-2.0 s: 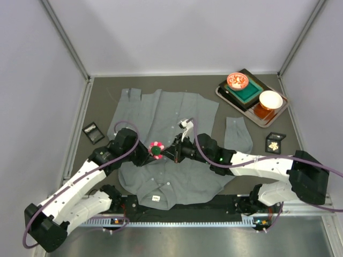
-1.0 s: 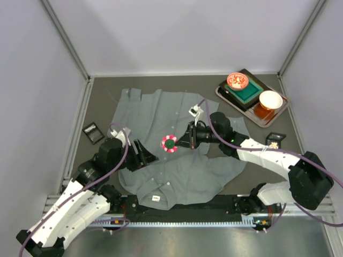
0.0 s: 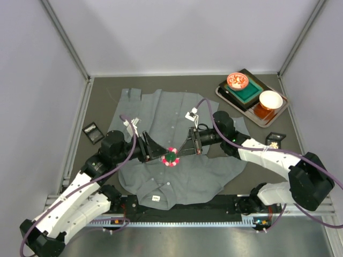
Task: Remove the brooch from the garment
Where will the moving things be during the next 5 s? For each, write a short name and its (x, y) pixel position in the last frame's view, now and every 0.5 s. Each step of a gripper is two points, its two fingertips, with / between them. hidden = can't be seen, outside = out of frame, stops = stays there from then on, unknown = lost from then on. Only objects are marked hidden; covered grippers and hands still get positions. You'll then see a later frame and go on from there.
pink and green flower brooch: (170, 157) (172, 155) (171, 152) (170, 148) (168, 146) (165, 143) (163, 141) stops
robot's left gripper: (164, 153)/(169, 151) (168, 153)/(170, 152) (168, 148)/(168, 148) (166, 145)/(166, 145) (165, 144)/(165, 144) (160, 141)/(160, 141) (160, 139)/(160, 139) (160, 141)/(160, 141) (160, 141)/(160, 141) (158, 142)/(158, 142) (157, 138)/(157, 138)
robot's right gripper: (176, 155)/(176, 155) (177, 154)/(177, 154) (178, 164)/(180, 160) (173, 155)/(177, 151) (168, 155)/(171, 153) (168, 160)/(173, 162) (166, 153)/(170, 156) (167, 151)/(171, 155) (168, 148)/(172, 152) (168, 149)/(171, 153) (167, 153)/(171, 156)

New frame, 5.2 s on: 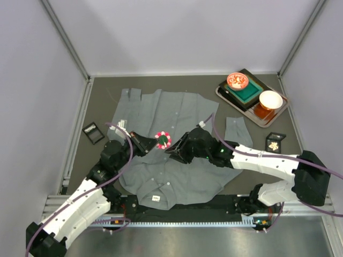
pink and green flower brooch: (163, 140) (163, 140) (162, 142) (161, 141) (161, 140) (163, 142) (165, 140) (168, 146) stops
robot's left gripper: (159, 139)/(159, 139) (159, 140)/(159, 140) (157, 141)/(157, 141) (156, 138)/(156, 138) (157, 140)/(157, 140) (159, 143)/(159, 143) (159, 140)/(159, 140) (164, 146)/(164, 146) (167, 149)/(167, 149) (165, 147)/(165, 147) (164, 147)/(164, 147)
robot's right gripper: (166, 152)/(169, 155) (163, 150)/(166, 154) (162, 151)/(165, 156) (159, 151)/(162, 155) (160, 149)/(162, 154) (162, 149)/(165, 154) (167, 156)/(174, 163) (173, 160)/(180, 155) (176, 153)/(178, 152) (171, 149)/(174, 147) (171, 150)/(173, 149)

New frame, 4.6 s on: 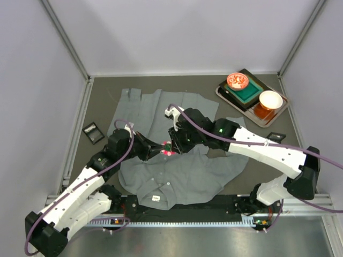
pink and green flower brooch: (168, 148) (168, 148) (168, 149) (168, 150) (169, 151) (172, 152) (174, 153) stops
robot's left gripper: (164, 147)/(164, 147) (164, 147)/(164, 147) (165, 147)/(165, 147) (165, 148)/(165, 148) (166, 150)/(166, 150) (170, 152)/(170, 152) (170, 150)/(170, 150) (171, 152)/(171, 152) stops
robot's right gripper: (172, 150)/(174, 148) (171, 151)/(173, 149) (171, 151)/(171, 151) (171, 151)/(171, 151) (173, 154)/(181, 147) (176, 161)/(181, 158) (174, 156)/(175, 155) (173, 154)/(173, 153) (172, 154)/(172, 154) stops

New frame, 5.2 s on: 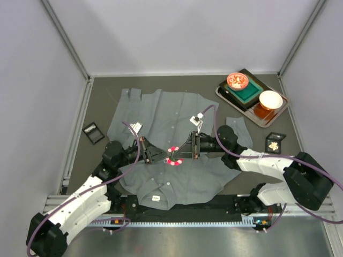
robot's right gripper: (171, 156)/(171, 156) (172, 155)/(172, 155) (172, 154)/(173, 153) (172, 153)/(173, 152) (174, 153)/(175, 152) (176, 153)/(179, 151) (177, 152)/(178, 151) stops

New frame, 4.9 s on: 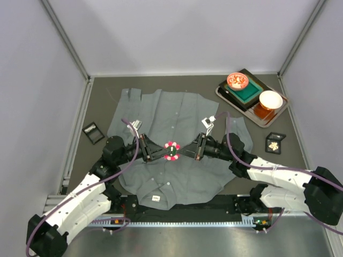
robot's right gripper: (176, 151)/(176, 151) (173, 151)/(174, 150) (171, 150)/(172, 149) (171, 150)/(171, 149) stops

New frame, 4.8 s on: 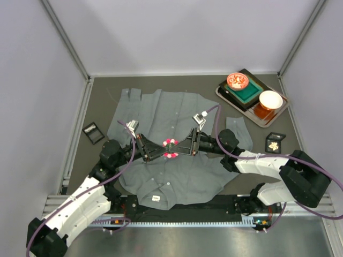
robot's left gripper: (170, 150)/(170, 149) (169, 149)/(170, 149) (169, 150)/(169, 150) (166, 148)/(166, 148) (164, 148)/(164, 147) stops
robot's right gripper: (169, 149)/(169, 149) (169, 149)/(169, 149) (170, 149)/(170, 149) (167, 148)/(167, 148) (166, 147)/(166, 148) (166, 147)/(166, 147) (165, 146)/(165, 146) (163, 147)/(163, 147) (165, 147)/(166, 148) (168, 148)/(171, 149) (162, 143)/(167, 142)

